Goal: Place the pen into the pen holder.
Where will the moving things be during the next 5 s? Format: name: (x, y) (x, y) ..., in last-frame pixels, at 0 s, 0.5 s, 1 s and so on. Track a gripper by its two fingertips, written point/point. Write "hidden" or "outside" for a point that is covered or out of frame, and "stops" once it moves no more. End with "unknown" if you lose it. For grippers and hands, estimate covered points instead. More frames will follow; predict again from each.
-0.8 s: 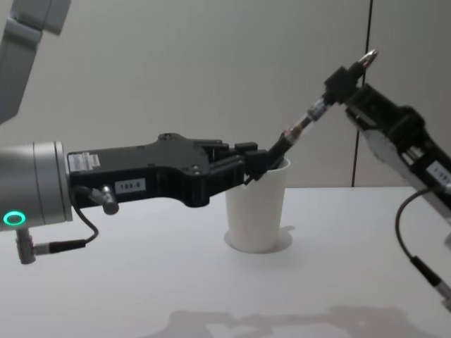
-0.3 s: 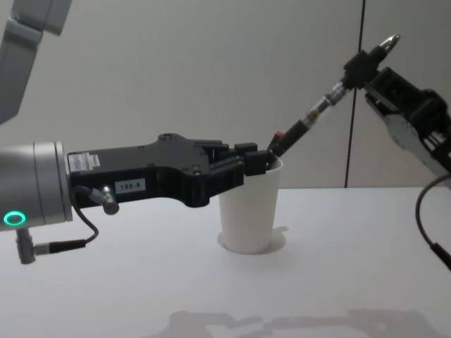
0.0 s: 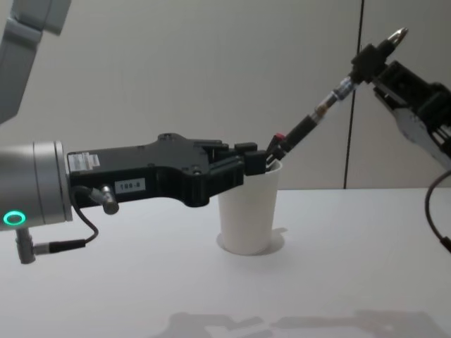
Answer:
black and clear pen with silver end: (336, 97) (353, 83) (366, 68) (360, 66) (354, 65) (345, 64) (326, 63) (307, 60) (296, 70) (282, 77) (267, 82)
left gripper: (259, 162)/(249, 149) (259, 162)/(249, 149) (259, 162)/(249, 149) (265, 167)/(245, 147) (271, 172)/(240, 144) (276, 176)/(237, 142) stops
right gripper: (365, 62)/(373, 58) (381, 49)/(390, 44) (395, 32)/(403, 28) (386, 30)/(394, 27) (376, 28)/(385, 26) (365, 26)/(373, 25) (341, 26)/(350, 25) (316, 23)/(325, 24) (301, 37)/(309, 39) (285, 47)/(293, 48) (269, 53)/(276, 55)

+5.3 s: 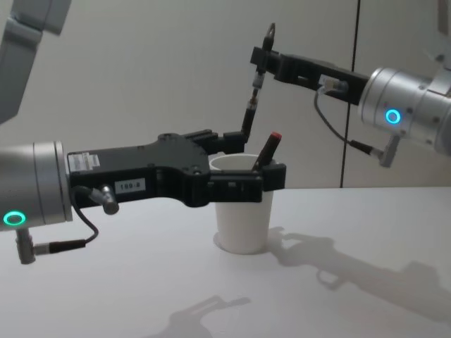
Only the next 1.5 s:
black and clear pen with silver end: (258, 84) (257, 119) (257, 154) (256, 189)
right gripper: (259, 57)/(266, 59) (251, 57)/(268, 61) (244, 57)/(269, 63) (237, 56)/(271, 65)

